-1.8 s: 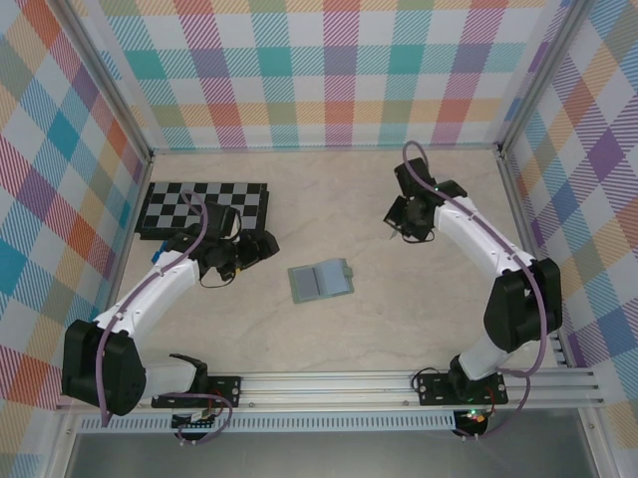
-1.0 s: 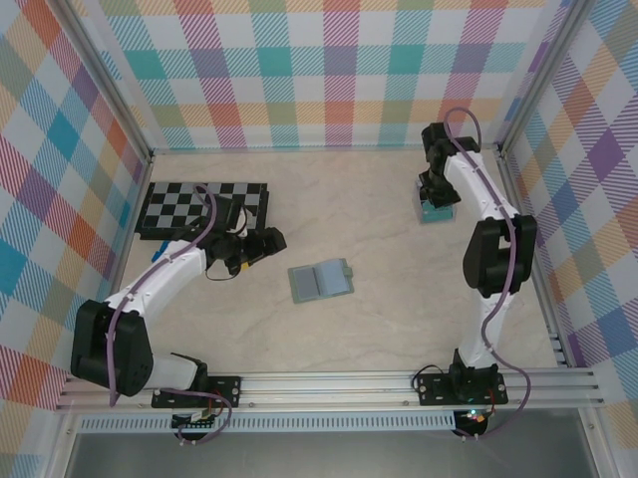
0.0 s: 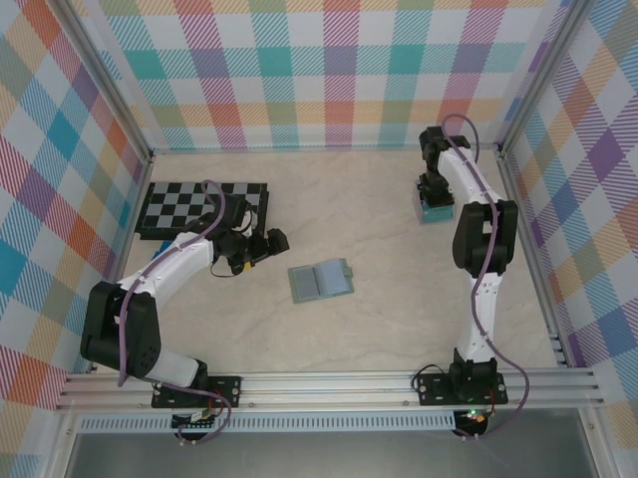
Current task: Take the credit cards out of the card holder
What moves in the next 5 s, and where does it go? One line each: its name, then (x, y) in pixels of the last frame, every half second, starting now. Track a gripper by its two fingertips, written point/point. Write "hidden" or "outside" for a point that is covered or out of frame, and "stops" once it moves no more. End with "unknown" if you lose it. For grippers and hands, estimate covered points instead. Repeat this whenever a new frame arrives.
robot's left gripper: (245, 256)/(274, 242) (245, 257)/(275, 243) (249, 256)/(276, 243) (265, 262)/(287, 248) (282, 273)/(295, 264) (288, 277)/(296, 272) (289, 278)/(295, 275) (290, 277)/(294, 275) (293, 275)/(298, 272) (291, 279)/(298, 275) (300, 274)/(301, 274)
robot's right gripper: (438, 203)/(439, 203) (437, 201)/(440, 210) (426, 196)/(437, 212) (340, 236)/(370, 244) (331, 269)/(346, 270) (335, 276)/(348, 277) (332, 278)/(335, 278) (337, 277)/(339, 277) (344, 279)/(349, 279) stops

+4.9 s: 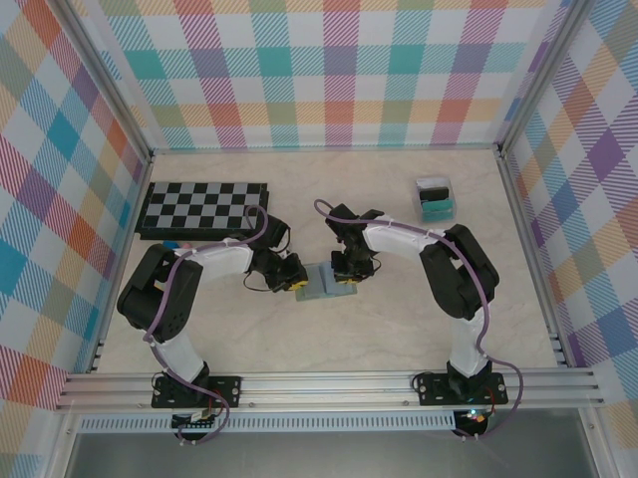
robot's left gripper: (297, 276)/(300, 275) (309, 266)/(309, 266) (303, 265)/(310, 262) (297, 270)/(304, 266) (298, 273)/(302, 272) (298, 276)/(302, 274) (298, 276)/(303, 274) (306, 277)/(311, 274) (310, 271)/(310, 271) (301, 269)/(304, 268) (321, 262)/(334, 255)
robot's right gripper: (344, 280)/(347, 280) (343, 281)/(346, 280) (343, 280)/(346, 280) (343, 280)/(346, 280) (343, 280)/(346, 280) (343, 280)/(346, 280) (344, 280)/(346, 280) (343, 281)/(345, 281) (342, 280)/(346, 281) (334, 271)/(349, 272) (352, 258)/(369, 261)

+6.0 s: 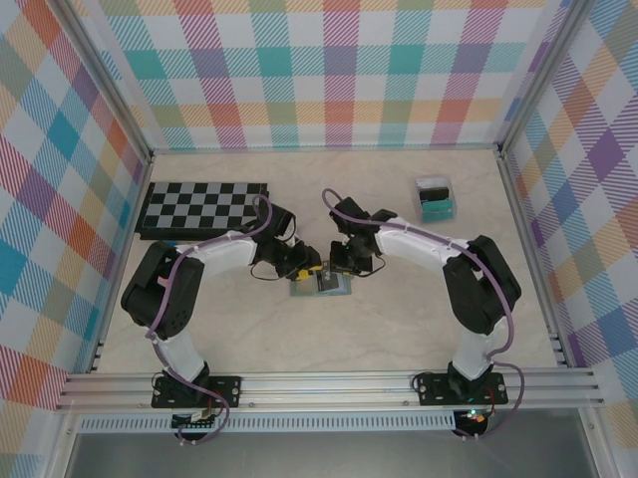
black credit card: (327, 276) (328, 276) (328, 276) (327, 276) (314, 270) (308, 259) (312, 245) (314, 238) (315, 236) hidden hidden
robot's left gripper: (305, 265)/(313, 259) (307, 269)/(315, 264) (311, 268)/(316, 264) (313, 268)/(313, 268) (298, 267)/(298, 267) (295, 246)/(295, 246) (301, 229)/(301, 229) (299, 229)/(299, 229) (269, 249)/(288, 237) (242, 251)/(274, 239) (247, 254)/(278, 242)
robot's right gripper: (338, 268)/(343, 269) (336, 274)/(341, 275) (336, 276)/(341, 277) (336, 276)/(341, 277) (334, 275)/(341, 276) (323, 248)/(337, 251) (320, 243)/(326, 246) (323, 244)/(326, 246) (331, 238)/(331, 238) (393, 197)/(393, 197) (431, 186)/(431, 186)

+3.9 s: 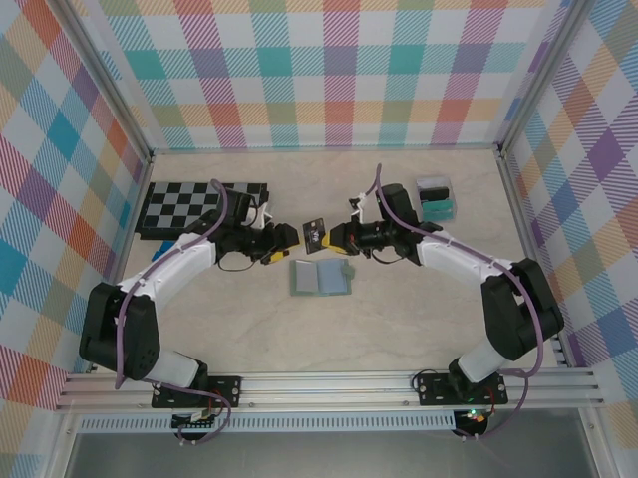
black credit card: (315, 236) hidden hidden hidden hidden (433, 193) stops
robot's left gripper: (280, 244)/(293, 235) (244, 251)/(275, 238) (246, 254)/(277, 243) (249, 252)/(280, 241) (251, 255)/(282, 243) (252, 253)/(282, 241) (252, 255)/(282, 243) (252, 255)/(283, 243) (264, 258)/(287, 248) (288, 270)/(296, 265) (293, 273)/(293, 272)
robot's right gripper: (326, 241)/(326, 241) (382, 202)/(382, 202) (428, 186)/(428, 186) (432, 190)/(432, 190) (435, 192)/(435, 192) (432, 188)/(432, 188) (432, 191)/(432, 191) (427, 183)/(430, 189) (374, 194)/(391, 205) (331, 270)/(346, 272) (335, 280)/(349, 281)

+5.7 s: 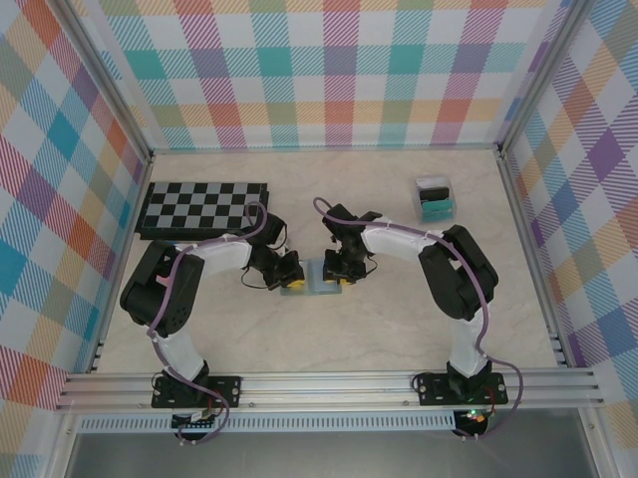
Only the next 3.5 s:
robot's left gripper: (295, 274)/(295, 274) (296, 276)/(296, 276) (296, 276)/(296, 276) (284, 263)/(289, 261) (226, 229)/(260, 214) (186, 247)/(221, 231) (176, 247)/(211, 235) (187, 239)/(221, 232)
robot's right gripper: (330, 280)/(340, 281) (326, 281)/(336, 280) (321, 281)/(330, 281) (321, 259)/(343, 259) (400, 210)/(440, 218) (469, 232)/(505, 251) (447, 241)/(482, 250) (433, 231)/(468, 235)

